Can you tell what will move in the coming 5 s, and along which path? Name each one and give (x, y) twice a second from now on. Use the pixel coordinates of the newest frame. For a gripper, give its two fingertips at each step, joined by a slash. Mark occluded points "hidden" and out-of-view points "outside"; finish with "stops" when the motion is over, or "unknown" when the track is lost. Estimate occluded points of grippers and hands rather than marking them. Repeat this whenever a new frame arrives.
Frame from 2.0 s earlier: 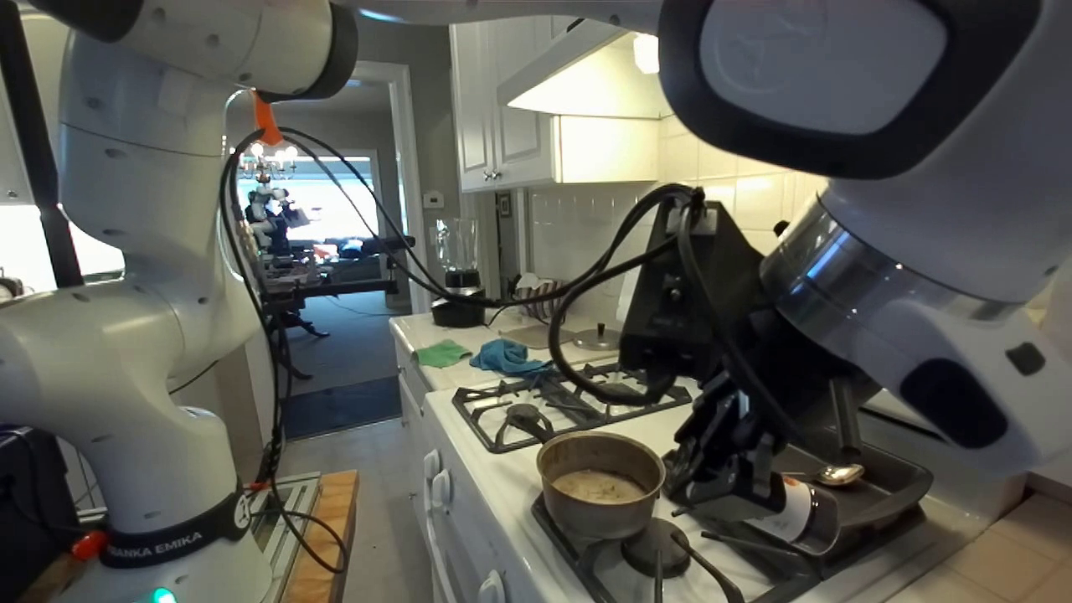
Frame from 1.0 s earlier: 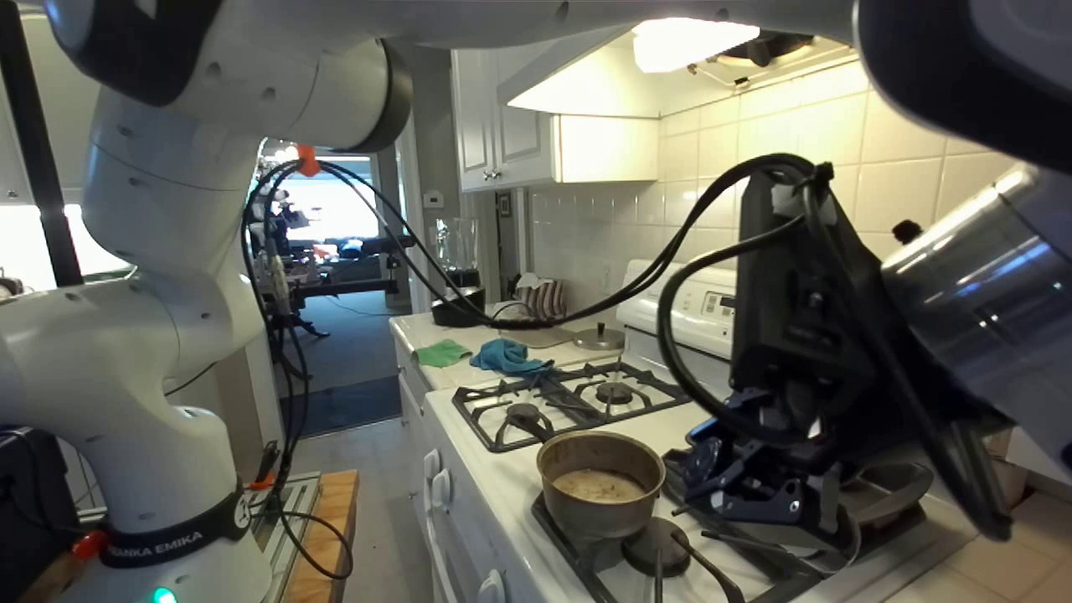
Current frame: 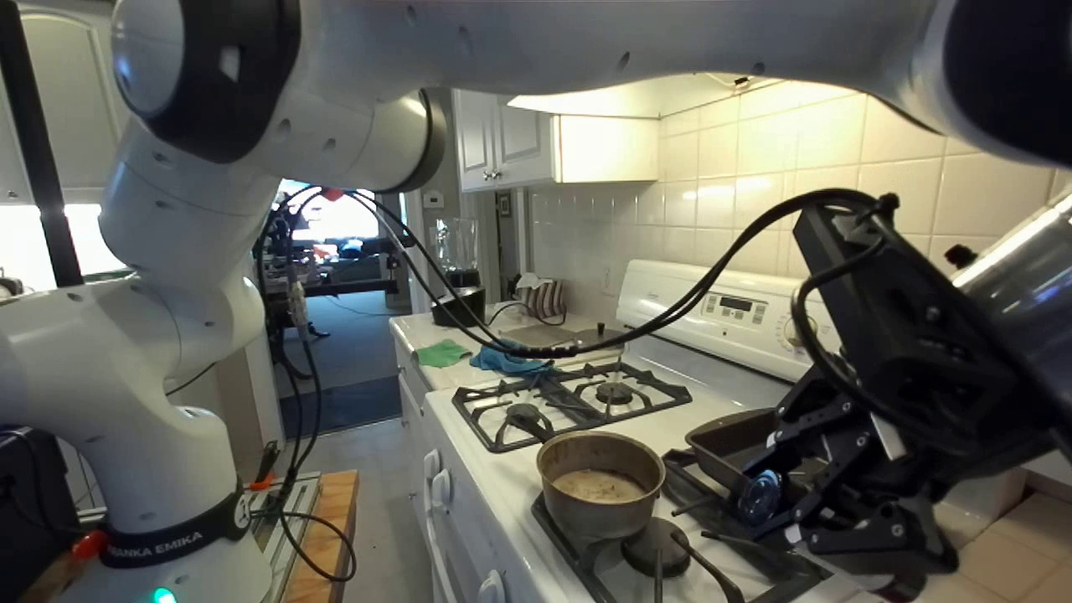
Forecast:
spice jar with black lid and white label: (821, 539) (843, 576) hidden hidden hidden hidden hidden hidden hidden hidden hidden
gripper: (760, 548)/(752, 489) (810, 581)/(790, 523) outside/(803, 554) outside/(806, 571) outside/(804, 593) outside/(827, 586) outside/(835, 581) outside/(795, 562) outside/(776, 572) outside/(781, 576) outside/(796, 597)

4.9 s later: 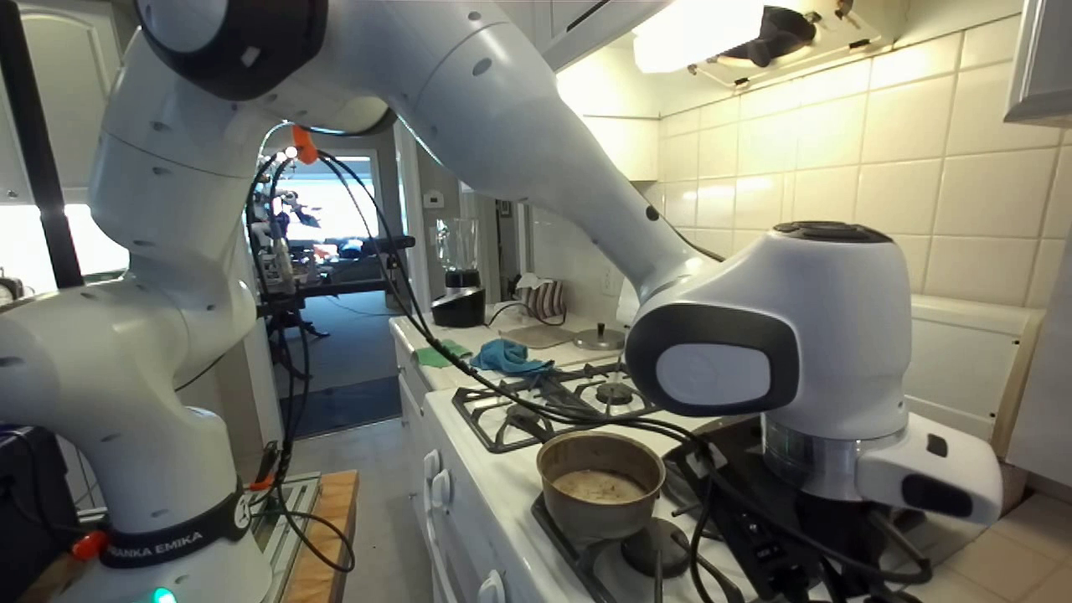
spice jar with black lid and white label: hidden hidden hidden hidden hidden hidden (752, 535) (719, 549) (726, 549) (739, 557) (775, 569)
gripper: outside/(798, 592) outside/(799, 600) outside/(793, 601) outside outside/(761, 576) outside/(735, 555) (763, 565)/(719, 506) (757, 558)/(713, 498) (757, 558)/(713, 498) (763, 565)/(718, 503) (811, 588)/(754, 518)

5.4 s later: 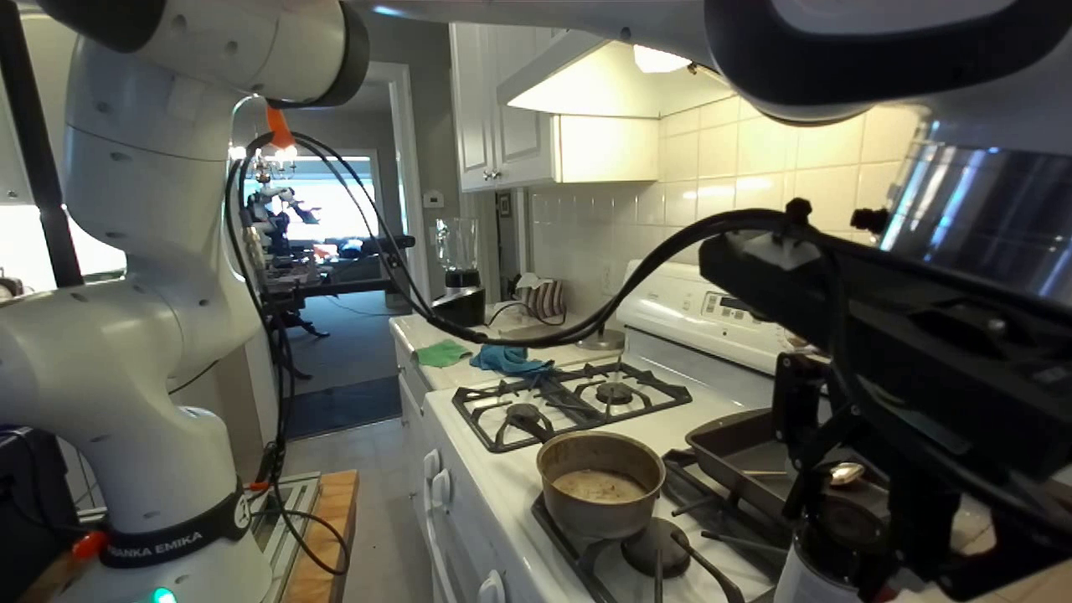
spice jar with black lid and white label: (827, 578) (888, 585) (945, 592) (982, 598) (999, 600) (993, 599) stops
gripper: outside/(800, 528) outside/(855, 537) outside/(902, 548) outside/(941, 555) outside/(954, 553) outside/(946, 550) outside/(943, 554) outside/(945, 556) outside/(946, 557) outside/(923, 526) outside/(917, 492)

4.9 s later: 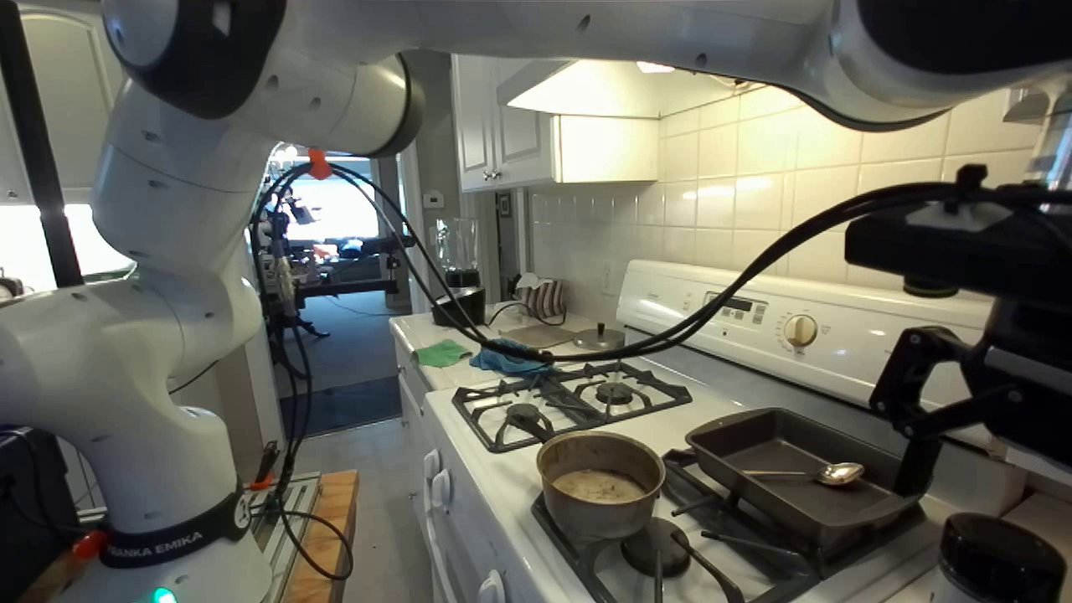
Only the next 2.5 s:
gripper: outside/(916, 505) outside/(909, 443) (1006, 503)/(850, 411) (911, 465)/(806, 379) (799, 456)/(737, 370) (757, 459)/(724, 370)

